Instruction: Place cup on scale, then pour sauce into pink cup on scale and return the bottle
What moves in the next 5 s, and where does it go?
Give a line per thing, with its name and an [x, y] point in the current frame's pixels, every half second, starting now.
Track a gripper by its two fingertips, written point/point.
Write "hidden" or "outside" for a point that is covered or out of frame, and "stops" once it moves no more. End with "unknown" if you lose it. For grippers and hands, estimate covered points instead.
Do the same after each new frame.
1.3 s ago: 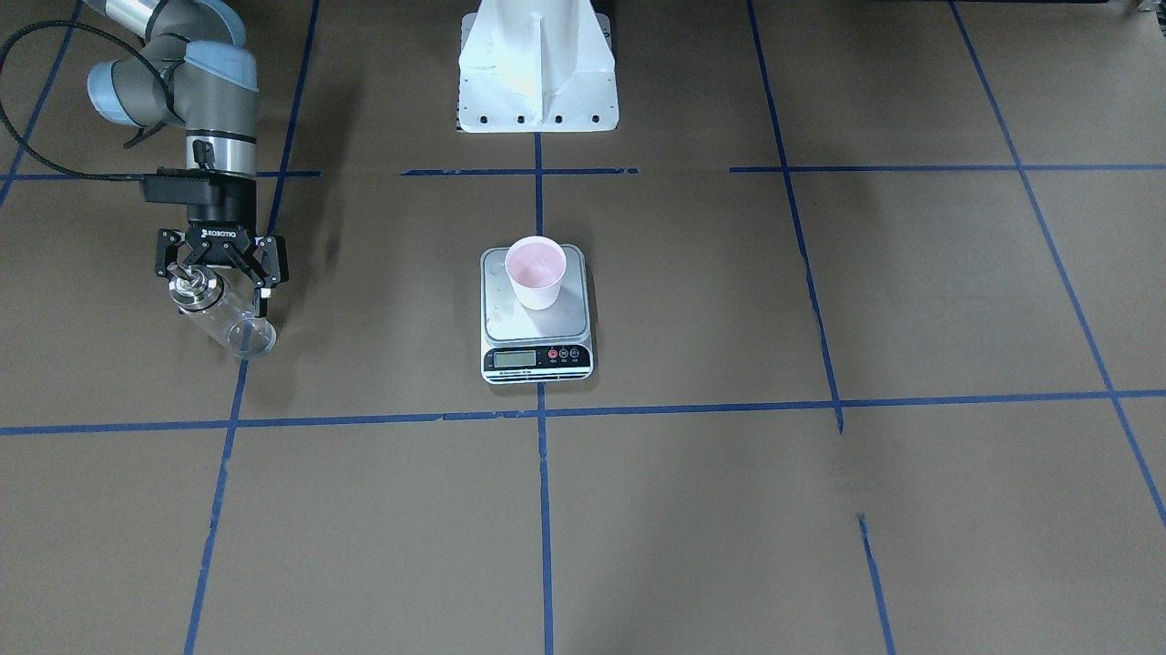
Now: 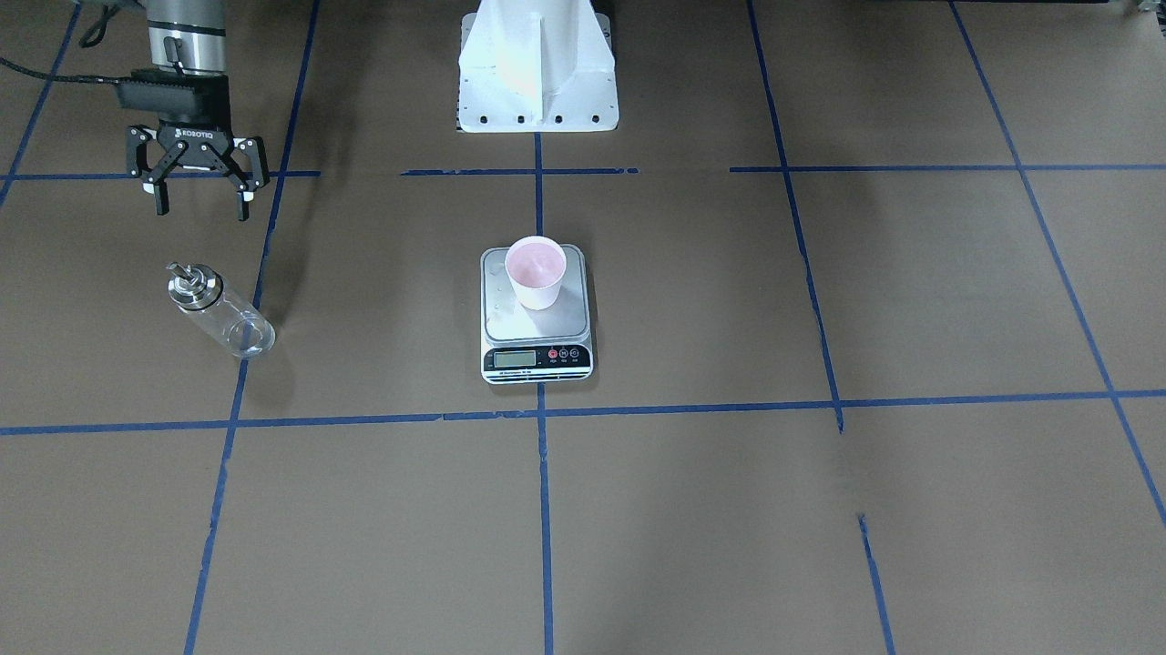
robot's right gripper: [240, 220]/[166, 214] [219, 165]/[137, 150] [205, 153]/[115, 143] [99, 157]/outside outside outside outside outside outside outside outside

